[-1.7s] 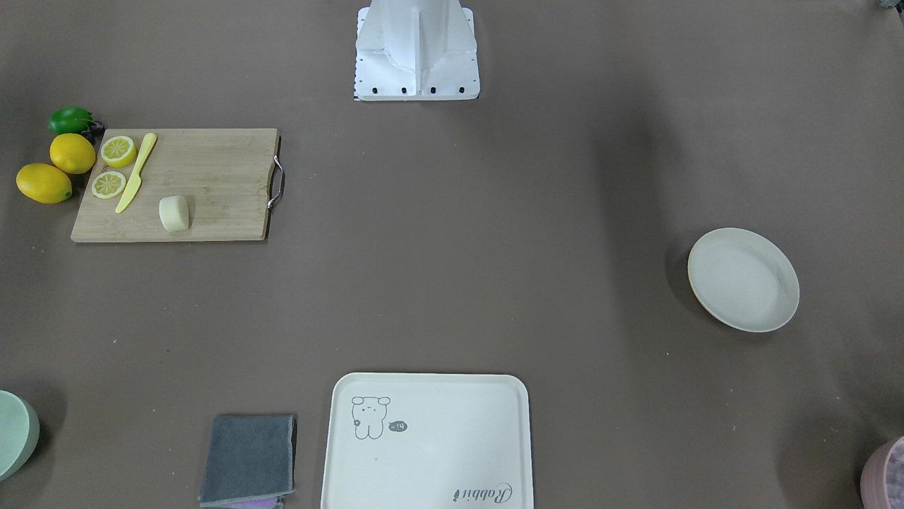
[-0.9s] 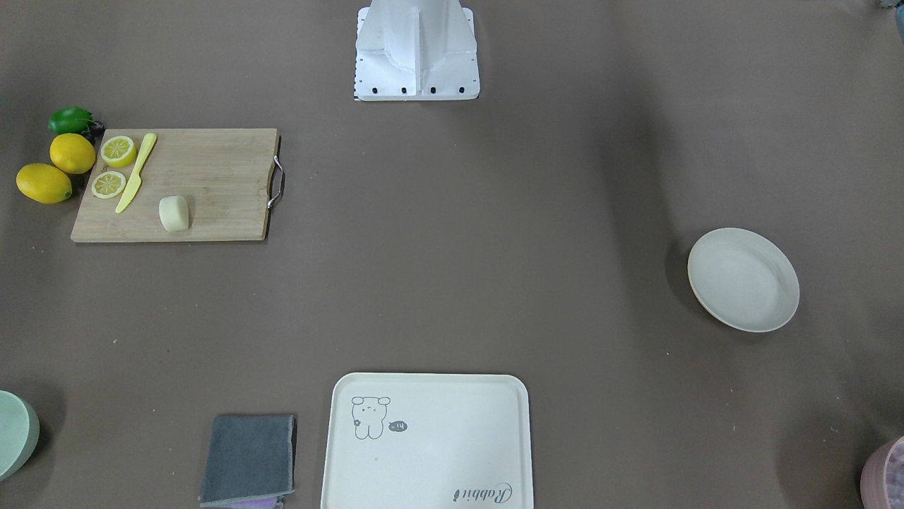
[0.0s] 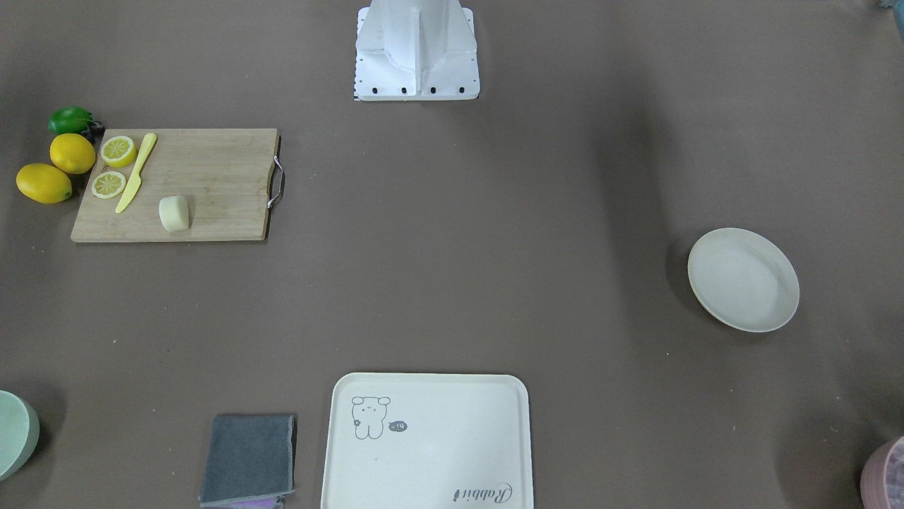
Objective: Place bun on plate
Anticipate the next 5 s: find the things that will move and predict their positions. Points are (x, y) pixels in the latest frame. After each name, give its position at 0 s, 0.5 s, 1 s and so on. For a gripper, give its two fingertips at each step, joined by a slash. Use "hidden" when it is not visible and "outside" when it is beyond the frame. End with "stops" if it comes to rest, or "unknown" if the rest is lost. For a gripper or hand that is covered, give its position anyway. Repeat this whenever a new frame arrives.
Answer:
round white plate: (743, 280) (743, 280) (743, 280) (743, 280) (743, 280) (743, 280) (743, 280) (743, 280) (739, 279) (735, 279) (686, 263)
robot's left gripper: outside outside outside/(902, 158) outside/(898, 156) outside/(883, 148) outside/(866, 188) (878, 251)/(826, 245) (814, 290)/(769, 285) (807, 284)/(769, 280) (792, 280)/(785, 279) (756, 265)/(753, 264)

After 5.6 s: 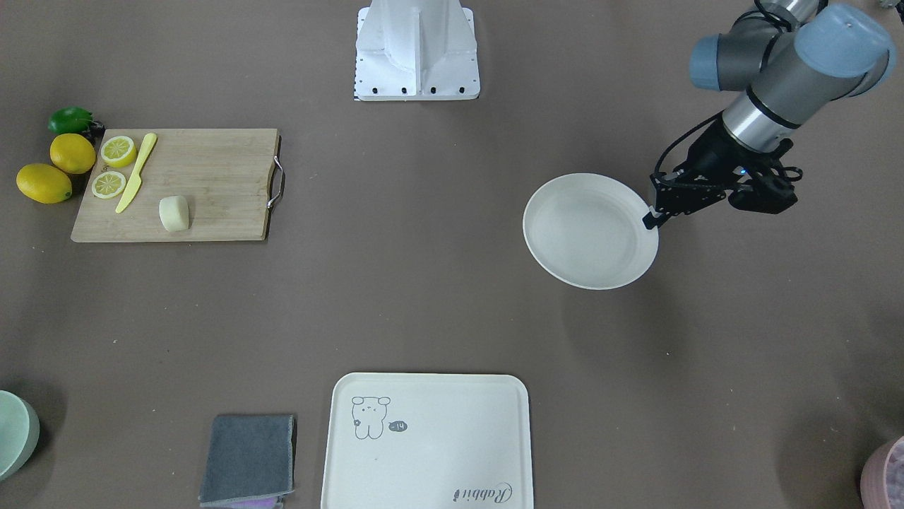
round white plate: (590, 230) (491, 208) (439, 197) (423, 194) (412, 192) stops
pale steamed bun: (174, 213) (174, 213) (174, 213) (174, 213) (174, 213) (174, 213) (174, 213) (210, 209) (296, 198) (371, 190) (386, 191)
robot's left gripper: (649, 227)/(647, 226) (532, 201)/(529, 201) (483, 194)/(481, 194) (467, 193)/(465, 192) (465, 192)/(463, 192) (467, 193)/(460, 192) (478, 192)/(447, 189) (479, 193)/(445, 190) (533, 215)/(497, 212) (637, 227)/(600, 223) (651, 225)/(613, 220)
robot's right gripper: outside (46, 180)/outside (113, 188)/(54, 201) (166, 186)/(111, 197) (192, 196)/(139, 206) (189, 204)/(139, 213) (188, 214)/(148, 222) (183, 214)/(175, 216) (256, 205)/(251, 206) (382, 196)/(374, 197) (412, 196)/(400, 197)

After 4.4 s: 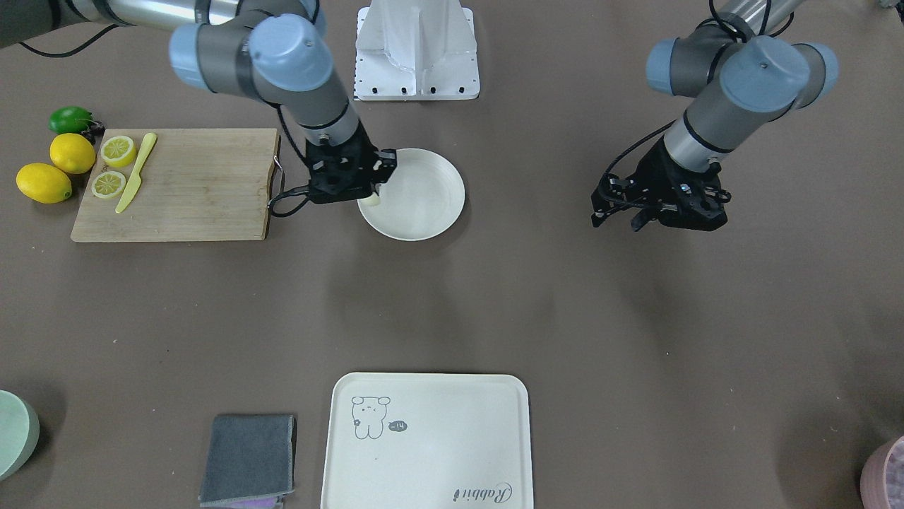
pale steamed bun: (369, 189) (383, 191) (398, 192) (407, 192) stops
robot's left gripper: (629, 227)/(593, 223) (651, 226)/(613, 220) (649, 223)/(610, 217) (648, 223)/(609, 217) (684, 234)/(642, 227) (841, 241)/(785, 230) outside outside stops
robot's right gripper: (370, 194)/(361, 196) (411, 196)/(400, 197) (416, 196)/(395, 197) (423, 190)/(381, 194) (339, 199)/(285, 203) (97, 219)/(30, 234) outside outside outside outside outside

